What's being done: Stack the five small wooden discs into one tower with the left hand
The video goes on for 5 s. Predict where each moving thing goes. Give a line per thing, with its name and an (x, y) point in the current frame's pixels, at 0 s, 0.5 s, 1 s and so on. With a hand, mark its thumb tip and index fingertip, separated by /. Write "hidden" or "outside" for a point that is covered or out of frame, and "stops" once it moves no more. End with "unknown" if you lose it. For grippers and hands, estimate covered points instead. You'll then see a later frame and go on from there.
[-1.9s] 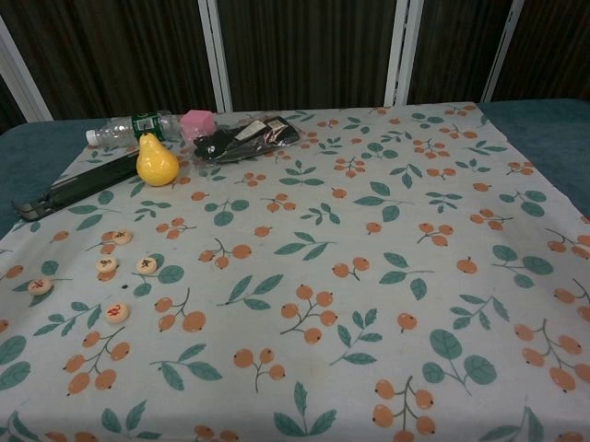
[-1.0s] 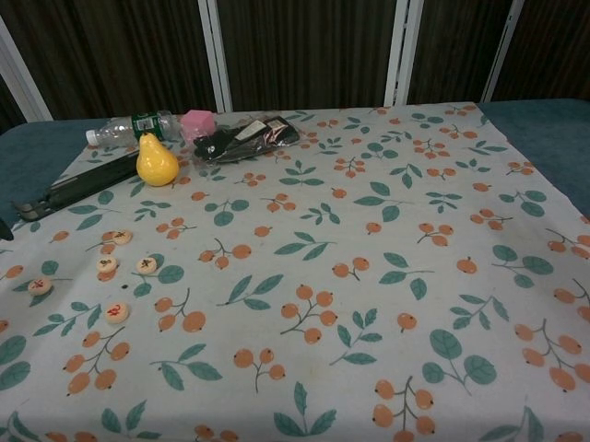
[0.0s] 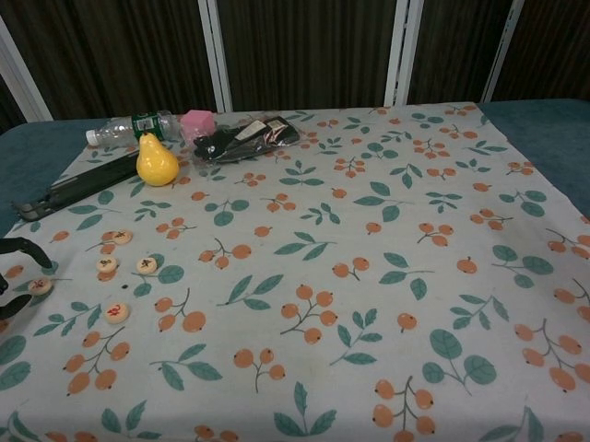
wooden disc with red character: (40, 286) (40, 287) (47, 274) (70, 251) (95, 250) (103, 258) (105, 260) (106, 259) (106, 259) hidden hidden
left robot hand: (30, 297)/(50, 267) (35, 298)/(48, 276) (42, 285)/(54, 265) (65, 262)/(76, 243) (91, 260)/(100, 241) (98, 268)/(108, 250) (99, 269)/(110, 251) (98, 266)/(109, 247) (129, 267)/(142, 240) (142, 274)/(153, 249) (144, 275)/(155, 254)

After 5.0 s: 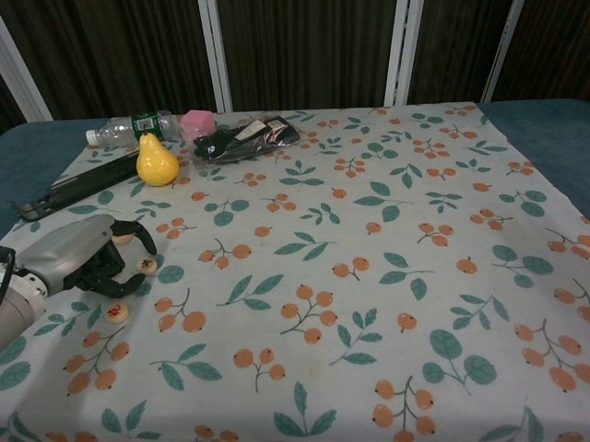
wooden disc with black character: (147, 266) (146, 267) (133, 249) (102, 246) (99, 250) (105, 251) stops
left robot hand: (144, 275)/(155, 254) (146, 276)/(154, 260) (134, 259)/(142, 241) (102, 255)/(110, 238) (99, 260)/(108, 242) (104, 262)/(114, 245) (104, 268)/(117, 248) (105, 271)/(118, 251) (105, 247)/(118, 226) (108, 207)/(119, 188) (124, 217)/(134, 199)

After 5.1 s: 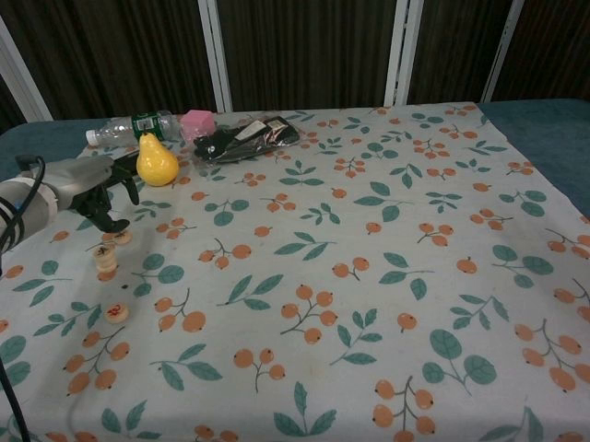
wooden disc with black character: (122, 237) (122, 237) (122, 237) (122, 237) (122, 236) (122, 234) (122, 234) (124, 229) (119, 219) (102, 235) (102, 243)
left robot hand: (128, 222)/(137, 203) (127, 225)/(135, 208) (130, 233)/(139, 215) (129, 237)/(139, 219) (126, 240)/(136, 223) (124, 241)/(131, 225) (124, 241)/(127, 226) (125, 237)/(128, 222) (120, 226)/(123, 212) (102, 243)/(107, 227) (102, 251)/(108, 235)

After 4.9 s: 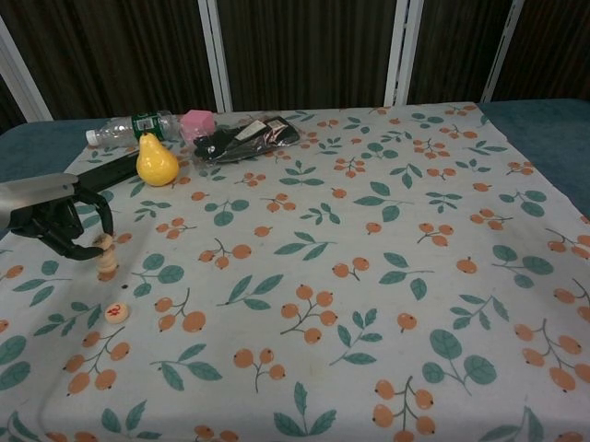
wooden disc with red character: (116, 313) (116, 313) (116, 313) (116, 313) (116, 313) (116, 313) (116, 313) (116, 313) (115, 315) (111, 298) (91, 215)
left robot hand: (102, 250)/(109, 235) (99, 253)/(105, 238) (98, 255)/(110, 239) (90, 241)/(110, 216) (83, 291)/(104, 259) (95, 319)/(115, 286) (107, 327)/(125, 297) (110, 326)/(126, 302) (112, 326)/(125, 306) (108, 310)/(121, 289) (90, 224)/(100, 207)

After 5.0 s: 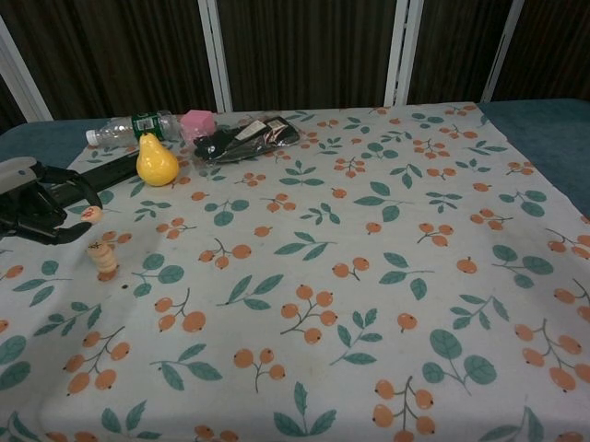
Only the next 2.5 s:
wooden disc with red character: (91, 215) (89, 226) (91, 238) (93, 241) stops
left robot hand: (90, 224)/(100, 207) (89, 234)/(99, 218) (89, 246)/(100, 230) (89, 248)/(103, 230) (55, 213)/(73, 180) outside

